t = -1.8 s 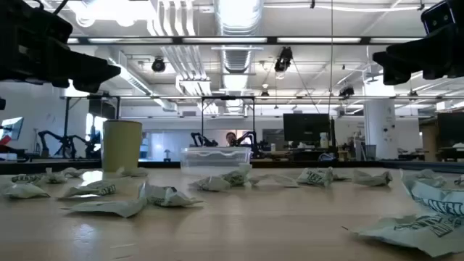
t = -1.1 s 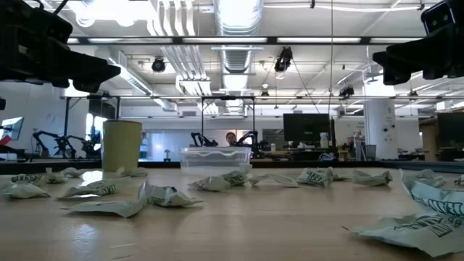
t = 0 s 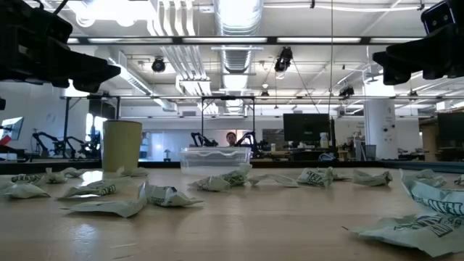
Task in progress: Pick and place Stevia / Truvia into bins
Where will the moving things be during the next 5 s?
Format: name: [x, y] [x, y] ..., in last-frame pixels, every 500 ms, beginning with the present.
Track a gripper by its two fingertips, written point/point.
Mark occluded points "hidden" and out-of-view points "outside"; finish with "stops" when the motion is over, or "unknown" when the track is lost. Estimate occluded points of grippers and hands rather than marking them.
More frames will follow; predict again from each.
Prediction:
pale green sweetener packet: [132, 173] [132, 173] [132, 173] [132, 173] [132, 173] [132, 173] [132, 173] [132, 173] [132, 173] [133, 173] [144, 157]
robot's left gripper: [118, 82]/[107, 78] [118, 82]/[107, 78] [118, 82]/[107, 78] [119, 48]/[106, 36] [122, 43]/[112, 32] [122, 66]/[108, 56] [149, 104]/[145, 102] [145, 139]/[142, 145] [129, 154]/[127, 161] [132, 168]/[130, 175] [131, 172]/[130, 174]
robot's right gripper: [384, 53]/[373, 58] [384, 51]/[373, 56] [384, 46]/[373, 54] [383, 39]/[372, 46] [383, 36]/[372, 43] [382, 39]/[371, 46] [380, 48]/[369, 54] [380, 48]/[369, 53] [380, 49]/[370, 56] [380, 55]/[369, 62] [378, 69]/[368, 75]

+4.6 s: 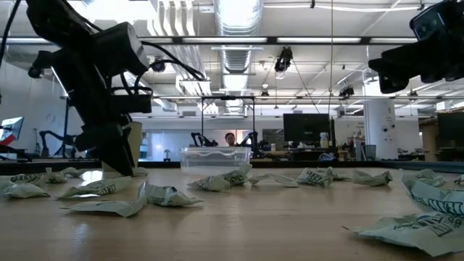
pale green sweetener packet: [133, 173] [147, 153] [161, 134] [176, 125] [195, 131] [202, 156] [203, 165] stops
pale green sweetener packet: [335, 177] [335, 177] [335, 177] [335, 177] [335, 177] [335, 177] [335, 177] [335, 177] [335, 177] [331, 172] [302, 141]
robot's left gripper: [131, 170]/[130, 178] [130, 174]/[130, 174] [150, 153]/[150, 153] [185, 123]/[185, 123] [196, 134]/[196, 134] [201, 136]/[200, 138] [204, 117]/[201, 120] [195, 90]/[191, 91] [186, 85]/[179, 84] [184, 82]/[177, 81] [173, 99]/[168, 99]
robot's right gripper: [379, 59]/[369, 65] [378, 69]/[368, 75] [378, 69]/[368, 75] [375, 62]/[366, 69] [371, 66]/[362, 71] [370, 65]/[362, 70] [368, 95]/[359, 99] [350, 131]/[343, 132] [339, 173]/[333, 170] [339, 179]/[336, 178] [319, 157]/[319, 157]

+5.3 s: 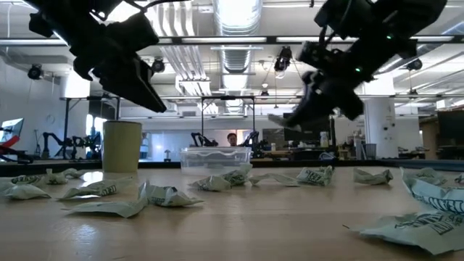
pale green sweetener packet: [284, 123] [244, 120] [233, 137] [229, 159] [228, 164] stops
robot's left gripper: [163, 110]/[160, 110] [153, 118]/[149, 117] [146, 116]/[140, 114] [139, 123]/[133, 123] [91, 145]/[88, 150] [76, 156]/[73, 163] [81, 163]/[76, 170] [80, 168]/[77, 173] [78, 171]/[78, 171] [104, 158]/[104, 158] [98, 161]/[97, 163]
robot's right gripper: [286, 124]/[286, 123] [247, 119]/[247, 119] [222, 137]/[222, 137] [226, 129]/[226, 126] [246, 110]/[243, 109] [252, 96]/[247, 96] [254, 93]/[248, 93] [254, 93]/[248, 93] [255, 94]/[250, 95] [256, 95]/[251, 95] [257, 97]/[253, 98]

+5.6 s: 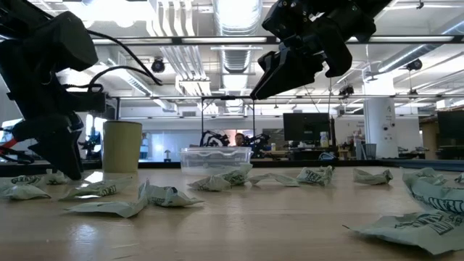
pale green sweetener packet: [78, 175] [85, 170] [111, 157] [148, 139] [186, 122] [204, 138] [216, 153] [216, 161] stops
pale green sweetener packet: [315, 178] [315, 178] [315, 178] [315, 178] [315, 178] [315, 178] [315, 178] [315, 178] [315, 178] [318, 178] [333, 181]
robot's left gripper: [78, 173]/[76, 177] [73, 178]/[73, 178] [146, 130]/[145, 131] [168, 113]/[168, 113] [193, 123]/[193, 124] [214, 140]/[214, 141] [212, 137]/[213, 143] [195, 116]/[194, 121] [189, 86]/[185, 88] [186, 76]/[182, 78] [186, 75]/[182, 77]
robot's right gripper: [257, 97]/[253, 98] [257, 97]/[253, 98] [263, 103]/[259, 104] [274, 112]/[272, 113] [279, 117]/[277, 117] [284, 121]/[282, 121] [290, 124]/[287, 124] [318, 144]/[313, 144] [320, 153]/[313, 152] [323, 178]/[314, 174] [323, 176]/[321, 175]

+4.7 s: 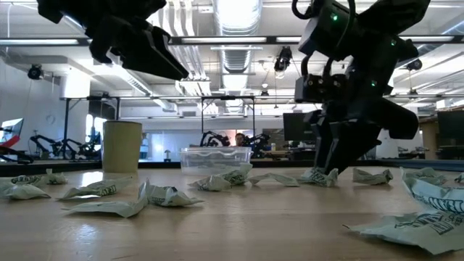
pale green sweetener packet: [314, 175] [316, 167] [290, 132] [259, 100] [247, 96] [230, 110] [228, 121] [228, 157] stops
pale green sweetener packet: [320, 178] [338, 181] stops
robot's left gripper: [186, 76]/[182, 78] [186, 76]/[181, 77] [182, 82]/[177, 84] [163, 92]/[156, 91] [144, 89]/[135, 84] [141, 95]/[131, 90] [138, 97]/[128, 91] [137, 106]/[128, 100] [126, 159]/[109, 161] [131, 158]/[111, 156] [123, 186]/[103, 189]
robot's right gripper: [325, 179]/[318, 175] [321, 173]/[321, 173] [290, 127]/[290, 127] [268, 106]/[268, 106] [254, 101]/[254, 101] [235, 116]/[235, 116] [233, 123]/[233, 123] [233, 121]/[234, 118] [258, 114]/[256, 113] [261, 115]/[259, 115] [262, 116]/[259, 116]

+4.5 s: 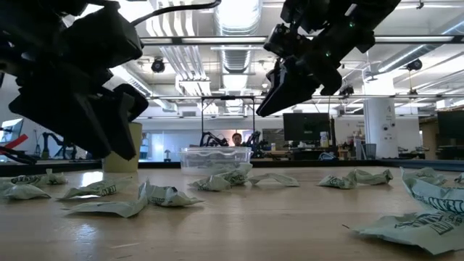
pale green sweetener packet: [96, 188] [99, 187] [102, 186] [137, 158] [176, 130] [193, 127] [207, 127] [210, 136] [207, 156] stops
robot's left gripper: [131, 158]/[111, 156] [123, 186]/[103, 189] [115, 186]/[111, 187] [144, 161]/[144, 161] [182, 131]/[182, 131] [203, 127]/[203, 127] [209, 125]/[209, 125] [211, 135]/[211, 135] [209, 129]/[211, 134] [199, 111]/[199, 116] [192, 95]/[192, 99]
robot's right gripper: [261, 115]/[259, 115] [262, 116]/[259, 116] [263, 118]/[261, 117] [265, 120]/[263, 119] [277, 124]/[275, 125] [285, 119]/[283, 120] [285, 118]/[282, 119] [287, 117]/[285, 118] [307, 132]/[303, 133] [335, 149]/[332, 150] [366, 163]/[361, 163]

